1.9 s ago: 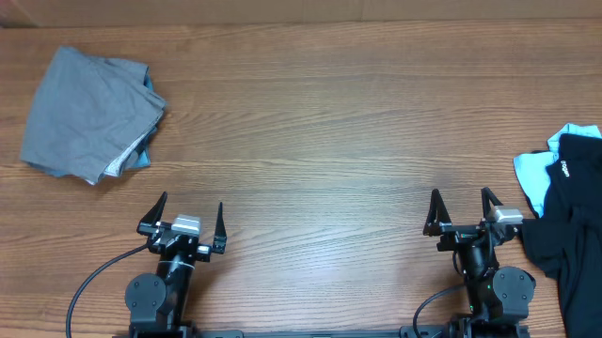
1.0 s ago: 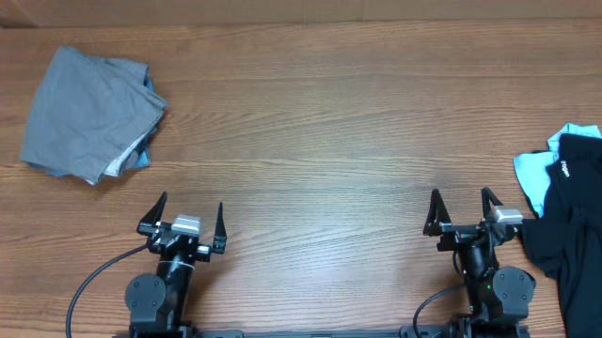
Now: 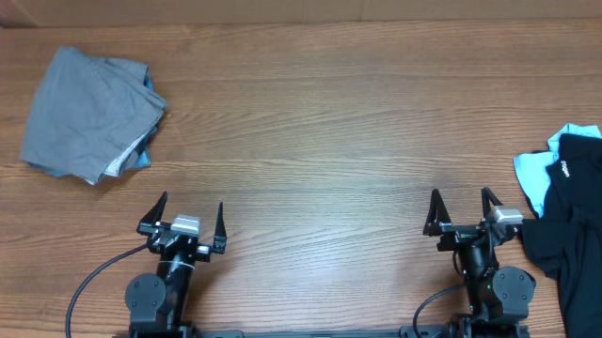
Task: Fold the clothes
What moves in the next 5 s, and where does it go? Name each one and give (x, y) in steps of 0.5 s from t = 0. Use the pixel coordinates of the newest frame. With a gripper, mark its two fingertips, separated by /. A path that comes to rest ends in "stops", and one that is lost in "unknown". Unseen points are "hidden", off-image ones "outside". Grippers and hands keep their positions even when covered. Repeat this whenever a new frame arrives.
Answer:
black T-shirt: (576, 225) (576, 225) (576, 225) (576, 225) (576, 225) (576, 225) (576, 225) (574, 218) (509, 212) (437, 229) (417, 238)
robot's left gripper: (168, 194)/(219, 203) (174, 195)/(223, 203) (144, 178)/(202, 182) (142, 135)/(198, 130) (165, 141)/(216, 135) (169, 145)/(219, 139) (169, 147)/(219, 141) (169, 149)/(219, 143) (155, 147)/(209, 141) (136, 131)/(196, 125) (154, 133)/(210, 130)
robot's right gripper: (438, 192)/(487, 192) (421, 198)/(467, 190) (424, 194)/(467, 191) (434, 141)/(480, 156) (539, 134)/(564, 165) (558, 145)/(575, 175) (561, 172)/(566, 182) (582, 150)/(582, 150) (452, 102)/(452, 103) (295, 165)/(315, 163) (408, 122)/(431, 133)

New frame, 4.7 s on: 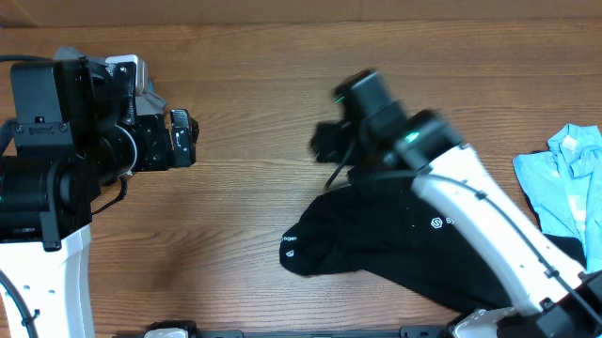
black T-shirt: (419, 240) (416, 237) (414, 233) (410, 229) (410, 222) (410, 222) (378, 197) (273, 161) stops
robot's left gripper: (136, 133)/(196, 128) (200, 133)/(247, 135) (272, 147)/(301, 156) (273, 147)/(305, 159) (347, 154)/(347, 154) (356, 174)/(356, 174) (294, 143)/(294, 143) (192, 141)/(193, 141) (214, 107)/(246, 108) (206, 119)/(240, 120) (202, 126)/(237, 127)
robot's right gripper: (324, 145)/(351, 148) (418, 138)/(439, 149) (410, 184)/(410, 184) (354, 153)/(354, 153) (456, 118)/(456, 118) (469, 164)/(470, 165) (472, 177)/(474, 179) (454, 185)/(458, 188) (383, 148)/(396, 154) (374, 150)/(386, 156) (374, 162)/(375, 162)

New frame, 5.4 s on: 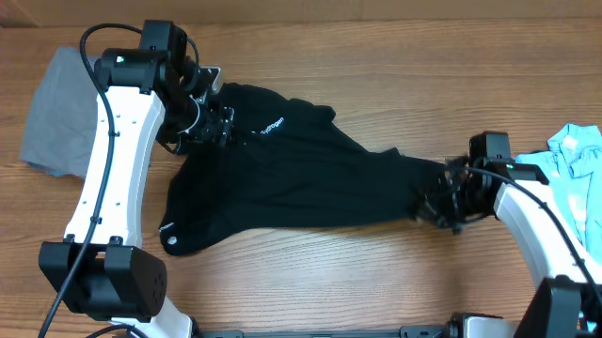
robot's left gripper: (198, 140)/(234, 141) (182, 167)/(217, 164) (157, 180)/(191, 172) (163, 206)/(194, 195) (188, 222)/(215, 211) (207, 219)/(223, 214) (226, 221)/(236, 221) (183, 219)/(199, 215) (162, 226)/(189, 209) (182, 242)/(184, 241) (168, 216)/(168, 216)
robot's right gripper: (413, 216)/(413, 217) (427, 228)/(446, 242) (417, 231)/(432, 241) (415, 246)/(418, 248) (418, 237)/(421, 239) (419, 238)/(421, 240) (419, 238)/(421, 240) (419, 241)/(421, 243) stops

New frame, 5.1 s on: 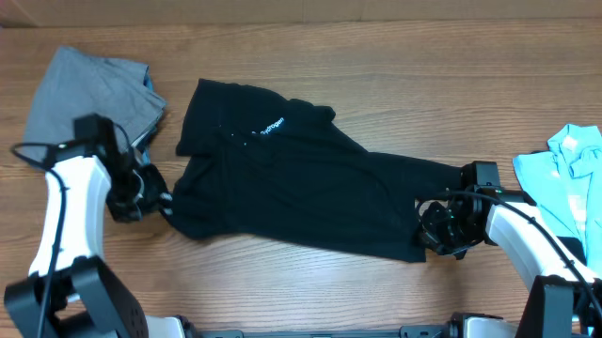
robot's left gripper: (162, 205)/(162, 205) (153, 190)/(153, 190) (153, 192)/(153, 192) stops
robot's right gripper: (419, 242)/(422, 244) (418, 246)/(425, 251) (401, 246)/(412, 254) (391, 246)/(400, 252) (388, 257)/(404, 269) (399, 263)/(399, 263) (414, 235)/(414, 235) (404, 245)/(417, 253) (385, 253)/(402, 262) (391, 262)/(395, 264) (386, 262)/(400, 271)

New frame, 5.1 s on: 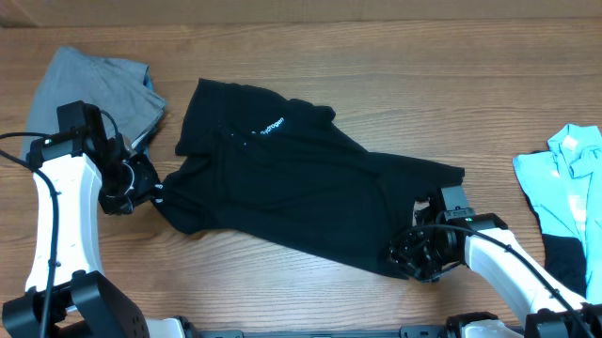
black T-shirt: (290, 177) (290, 177) (290, 172) (290, 167) (297, 165) (299, 195) (276, 248) (291, 186) (299, 175) (305, 166) (305, 166)
robot's left gripper: (153, 195)/(154, 195) (153, 195)/(154, 195) (154, 195)/(154, 195) (161, 188)/(161, 188) (148, 171)/(149, 171) (65, 129)/(65, 129) outside (151, 35)/(152, 35) (168, 61)/(206, 58) (136, 83)/(170, 79) (120, 146)/(163, 138)
robot's right gripper: (384, 261)/(400, 271) (386, 258)/(391, 262) (411, 255)/(411, 255) (426, 250)/(426, 250) (435, 209)/(435, 210) (542, 173)/(542, 173) (592, 198)/(592, 199) (457, 95)/(457, 95) (459, 81)/(487, 99) (471, 127)/(499, 141) (506, 157)/(549, 181)

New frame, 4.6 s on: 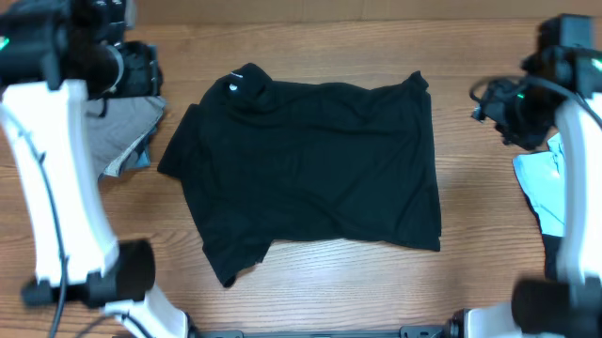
robot's left gripper: (124, 84)/(162, 80) (137, 163)/(176, 153) (200, 232)/(222, 222) (211, 244)/(212, 244) (178, 215)/(178, 215) (177, 216)/(179, 214) (176, 216)/(178, 215) (171, 219)/(183, 212) (171, 218)/(183, 211) stops
robot's right gripper: (477, 123)/(508, 139) (497, 162)/(539, 187) (436, 206)/(465, 227) (434, 204)/(467, 228) (426, 225)/(453, 249) (408, 247)/(417, 257) (413, 223)/(425, 234) (416, 195)/(426, 203) (414, 190)/(417, 193) (428, 160)/(429, 160) (431, 184)/(446, 199)

